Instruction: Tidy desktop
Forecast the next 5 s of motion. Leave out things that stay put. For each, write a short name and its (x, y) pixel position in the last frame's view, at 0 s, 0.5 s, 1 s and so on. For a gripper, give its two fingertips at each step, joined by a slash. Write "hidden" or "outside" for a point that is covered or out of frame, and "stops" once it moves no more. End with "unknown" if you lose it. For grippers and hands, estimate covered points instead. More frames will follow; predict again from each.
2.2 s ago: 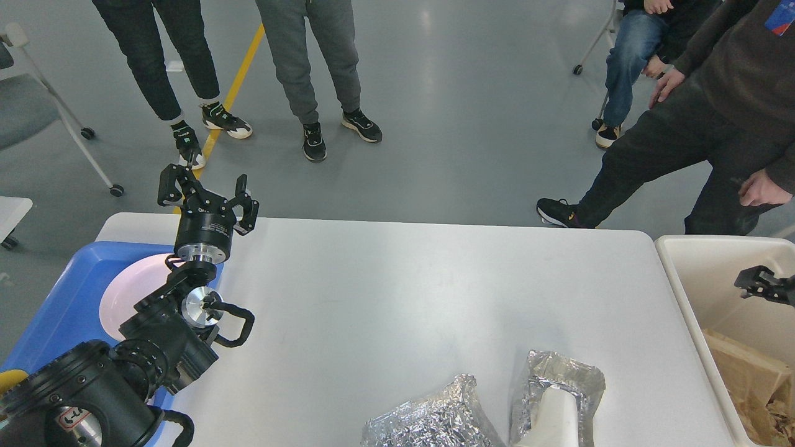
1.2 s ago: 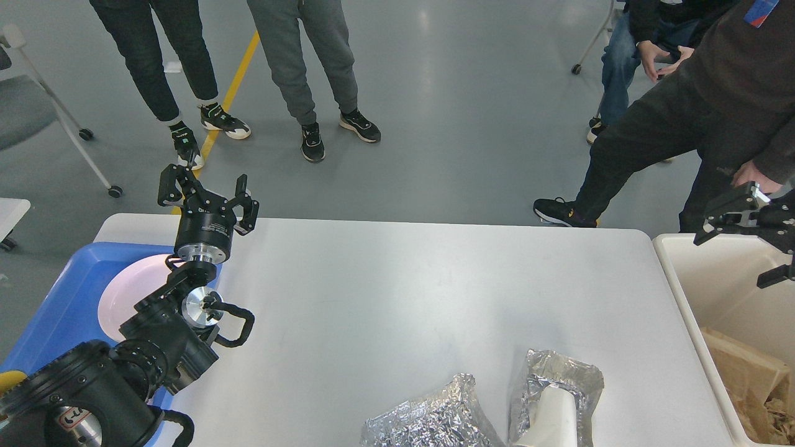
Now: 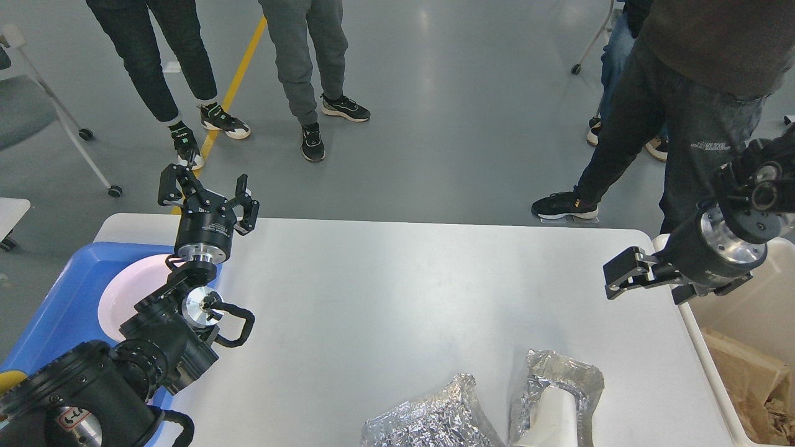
foil tray: (556, 407) (556, 407) (556, 407) (556, 407) (556, 407) (558, 409) (563, 416) (567, 421) (569, 402) (592, 375) (635, 345)
white paper cup: (550, 423) (550, 423) (550, 423) (550, 423) (550, 423) (553, 424) (564, 430) (572, 437) (571, 410) (589, 371) (629, 337)
right gripper: (609, 297)/(676, 302) (617, 355)/(686, 370) (610, 385)/(676, 407) (589, 384)/(651, 406) (573, 387)/(629, 408) (585, 404)/(618, 417) (596, 420)/(604, 423) (597, 422)/(604, 424) (598, 389)/(604, 390) (612, 344)/(618, 346) (654, 310)/(661, 312)

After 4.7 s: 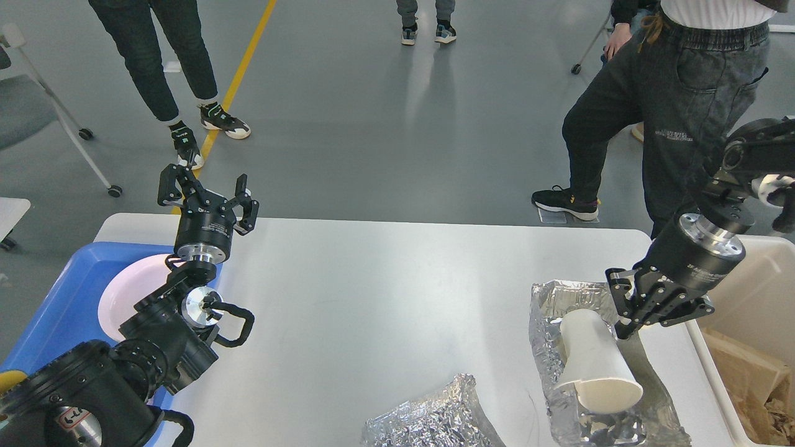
foil tray: (602, 369) (658, 328) (714, 342) (728, 358) (736, 344) (748, 334) (759, 323) (757, 334) (742, 362) (733, 376) (733, 376)
white paper cup: (598, 363) (651, 318) (701, 332) (718, 358) (731, 357) (749, 357) (764, 344) (753, 352) hidden hidden hidden
right gripper: (619, 333)/(625, 335) (681, 293)/(687, 295) (734, 304)/(740, 307) (747, 319)/(753, 321) (755, 306)/(761, 309) (768, 296)/(774, 299) (782, 291)/(788, 294) (784, 293)/(793, 298) (770, 285)/(794, 295) (763, 245)/(794, 264) (698, 227)/(754, 261)

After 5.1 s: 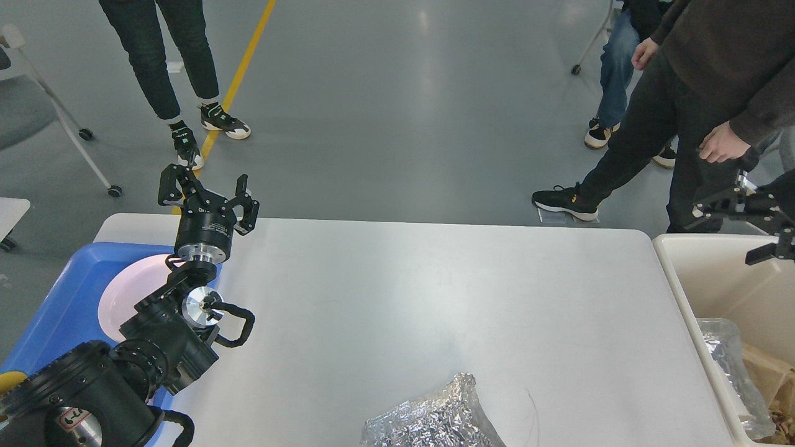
right gripper: (687, 226)/(748, 262) (581, 269)/(651, 280) (547, 309)/(611, 309) (531, 358)/(592, 351) (518, 408)/(579, 401) (489, 423)/(549, 418) (481, 348)/(541, 351) (458, 329)/(511, 327) (455, 351)/(502, 347) (476, 383)/(523, 379) (482, 424)/(543, 421)

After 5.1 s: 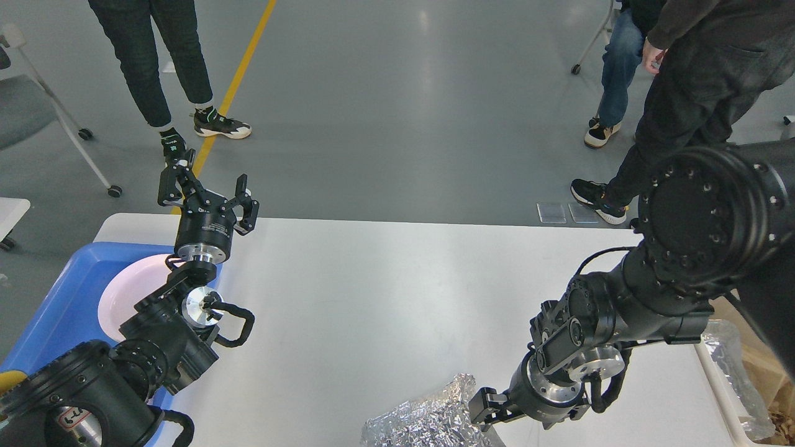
crinkled foil sheet: (435, 425) (435, 425) (432, 425) (429, 425) (430, 423) (458, 376) (523, 303) (583, 245) (699, 209) (757, 249) (769, 276)
right gripper: (482, 430)/(545, 427) (466, 443)/(528, 444) (473, 443)/(511, 444) (481, 442)/(495, 444) (490, 444)/(498, 446) (522, 410)/(529, 412) (599, 341)/(605, 342) (663, 279)/(669, 280) (764, 233)/(770, 235) outside outside

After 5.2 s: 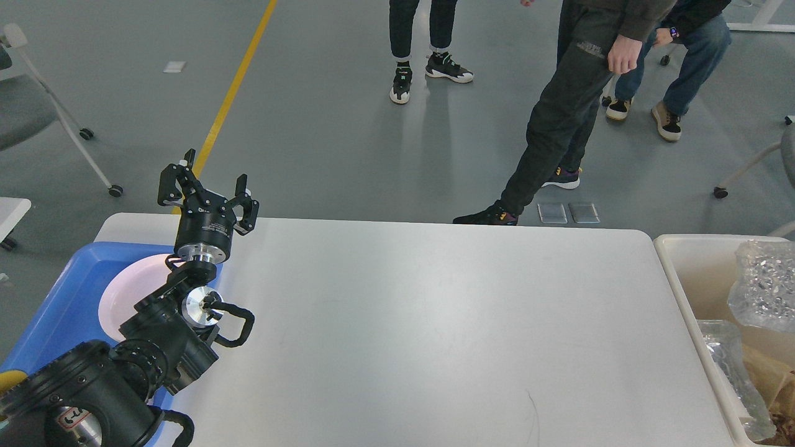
crinkled foil sheet: (773, 286) (745, 307) (718, 312) (706, 317) (706, 317) (706, 317) (706, 317) hidden hidden hidden hidden
right gripper: outside outside outside outside (690, 70)/(707, 5) (584, 74)/(610, 15) (482, 102)/(500, 33) (446, 133)/(479, 79) (437, 160)/(479, 116) (447, 167)/(490, 123) (449, 172)/(490, 129)

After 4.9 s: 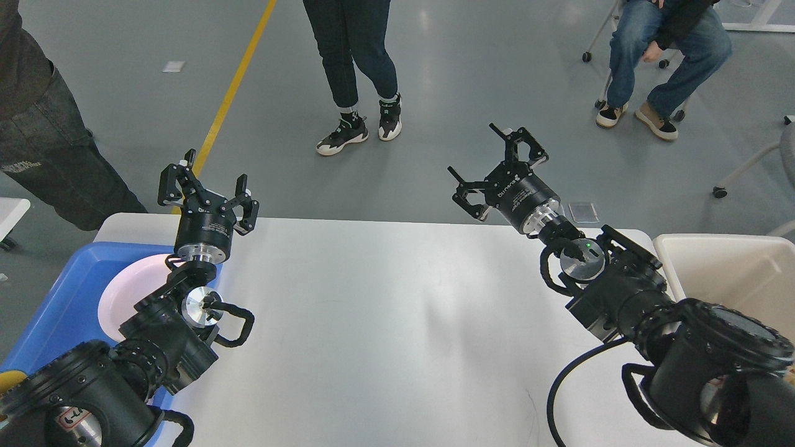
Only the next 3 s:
right gripper: (448, 168)/(491, 124) (450, 185)/(489, 144) (454, 193)/(495, 155) (462, 195)/(504, 161) (466, 195)/(509, 161) (468, 199)/(511, 165) (466, 205)/(509, 171)

